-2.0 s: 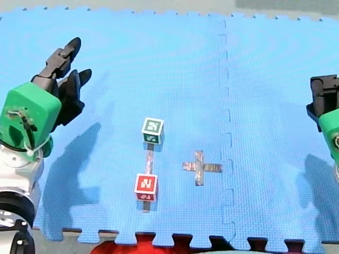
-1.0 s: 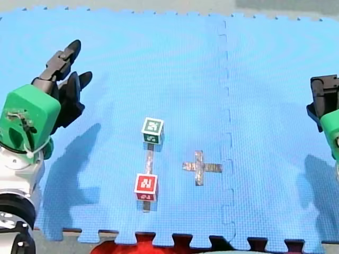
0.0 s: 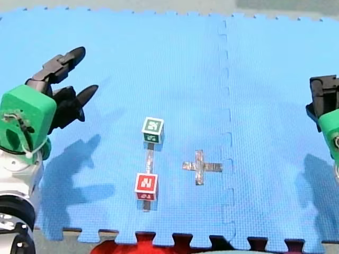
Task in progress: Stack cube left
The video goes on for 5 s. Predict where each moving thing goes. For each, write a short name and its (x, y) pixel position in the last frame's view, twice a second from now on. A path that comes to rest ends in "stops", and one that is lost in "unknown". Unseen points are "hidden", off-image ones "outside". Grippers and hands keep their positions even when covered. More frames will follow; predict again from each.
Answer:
robot's left hand: (88, 100) (93, 105) (83, 112) (87, 126) (94, 129) (101, 151) (110, 152) (113, 156) (112, 172) (110, 177) (110, 191)
robot's right hand: (300, 99) (299, 99) (298, 99) (297, 99) (298, 99) (299, 99) (300, 99) (303, 98) (305, 96) stops

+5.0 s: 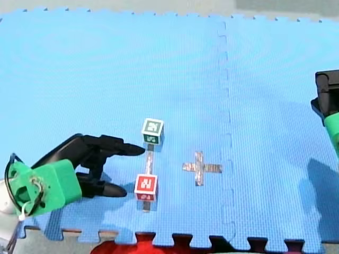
red cube: (146, 187) (146, 187) (146, 187) (146, 187) (146, 187) (147, 189) (151, 199) stops
robot's left hand: (110, 191) (114, 205) (123, 207) (128, 203) (122, 205) (115, 205) (122, 199) (120, 198) (120, 206) (119, 209) (133, 216)

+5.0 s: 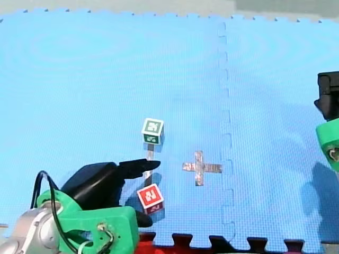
red cube: (150, 199) (148, 200) (147, 199) (150, 198) (158, 182) (178, 156) (181, 152) (185, 144) (187, 137) (189, 140) (192, 144)
robot's left hand: (133, 216) (139, 219) (139, 209) (140, 207) (149, 192) (167, 168) (170, 162) (179, 157) (179, 146) (180, 147) (183, 152)
robot's right hand: (309, 95) (308, 95) (309, 94) (310, 91) (311, 92) (305, 95) (301, 97) (297, 97) (295, 94) (291, 93) (290, 93)

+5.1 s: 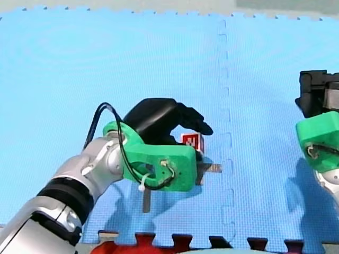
red cube: (192, 145) (193, 150) (194, 155) (194, 159) (194, 160) (196, 162) (201, 164) stops
robot's left hand: (184, 152) (185, 158) (184, 161) (185, 164) (185, 166) (184, 167) (185, 174) (184, 177) (181, 174) (172, 156) (174, 141)
robot's right hand: (290, 93) (289, 92) (287, 91) (286, 90) (282, 90) (278, 90) (277, 89) (277, 90) (276, 90) (277, 92) (275, 94)

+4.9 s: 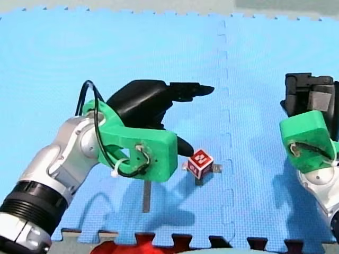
robot's left hand: (175, 144) (135, 125) (126, 125) (129, 133) (127, 133) (121, 131) (120, 129) (127, 140) (129, 139) (135, 140) (123, 144)
robot's right hand: (276, 94) (280, 94) (283, 96) (285, 99) (291, 99) (292, 99) (293, 99) (293, 96) (293, 93) (292, 95) (293, 98)

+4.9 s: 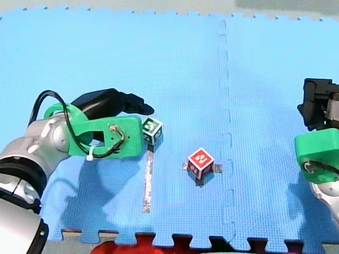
robot's left hand: (125, 143) (119, 147) (120, 147) (125, 146) (138, 140) (138, 141) (130, 142) (128, 141) (128, 143) (130, 146) (130, 148)
robot's right hand: (292, 98) (294, 98) (293, 100) (292, 101) (292, 102) (292, 103) (294, 104) (295, 106) stops

